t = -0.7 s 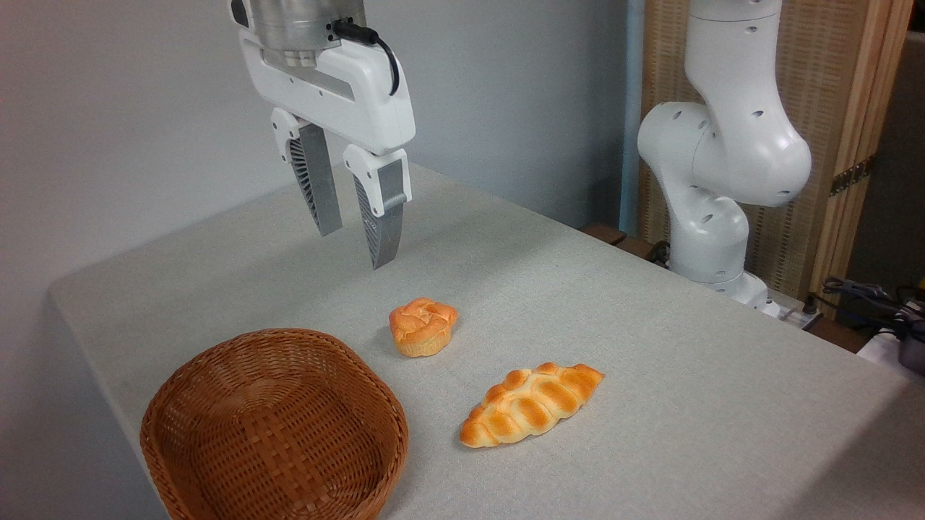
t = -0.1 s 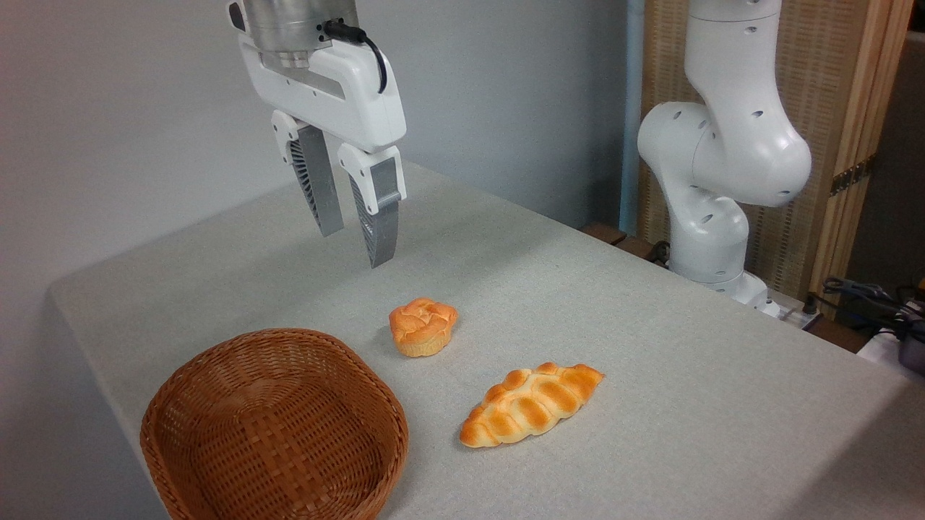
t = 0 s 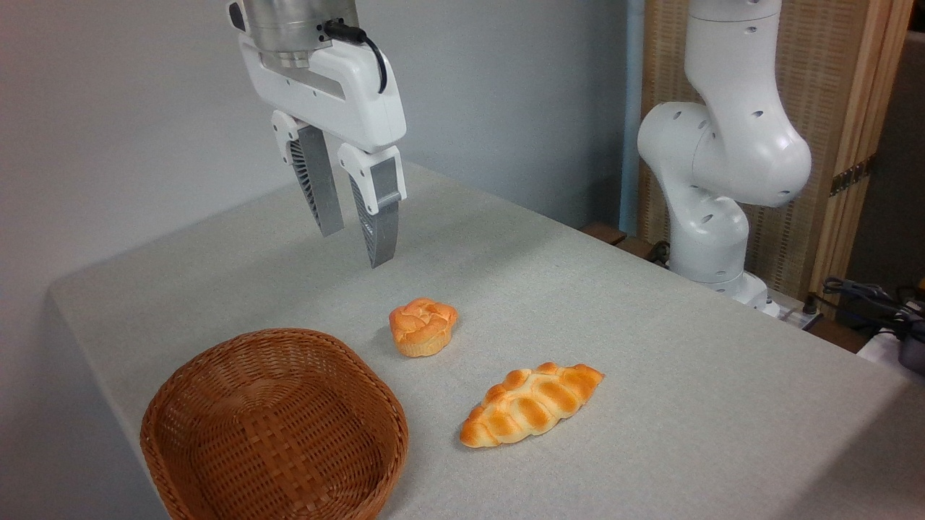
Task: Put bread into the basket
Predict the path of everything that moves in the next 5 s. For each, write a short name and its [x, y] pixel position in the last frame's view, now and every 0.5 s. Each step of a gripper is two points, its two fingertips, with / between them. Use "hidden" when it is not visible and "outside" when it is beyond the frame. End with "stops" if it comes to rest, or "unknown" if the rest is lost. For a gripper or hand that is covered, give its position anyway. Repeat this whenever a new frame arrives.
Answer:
small round bread roll: [423, 326] [423, 326] [423, 326] [423, 326] [423, 326] [427, 329] [429, 326] [428, 318] [338, 311] [262, 377] [261, 408]
white gripper with gray fingers: [332, 233]/[383, 263] [333, 234]/[385, 265] [353, 253]/[400, 284] [385, 284]/[423, 314] [404, 305]/[439, 335] [414, 316]/[440, 338] [418, 315]/[436, 330] [419, 308]/[432, 319] [330, 299]/[343, 308] [253, 367]/[266, 378] [222, 351]/[251, 381]

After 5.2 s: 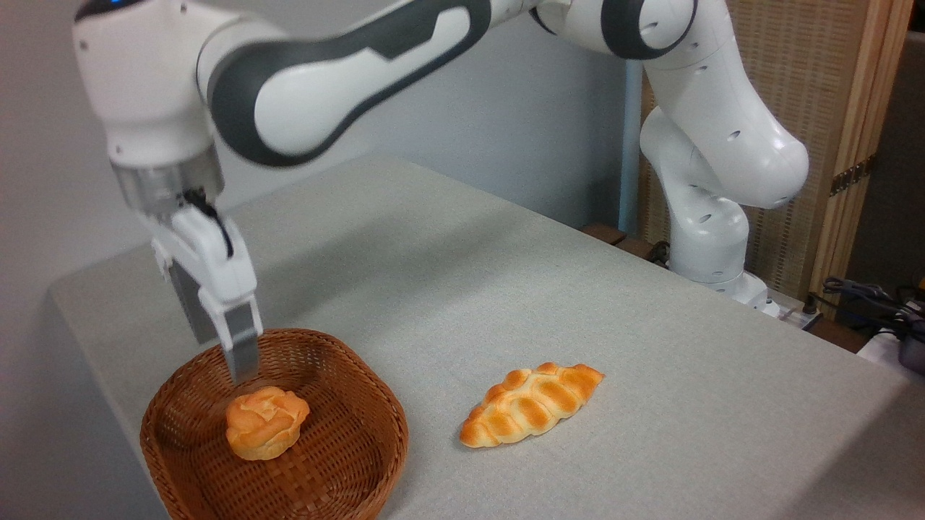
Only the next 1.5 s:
white gripper with gray fingers: [210, 339]/[246, 378] [291, 240]/[341, 272] [316, 246]/[368, 276] [341, 253]/[395, 280]

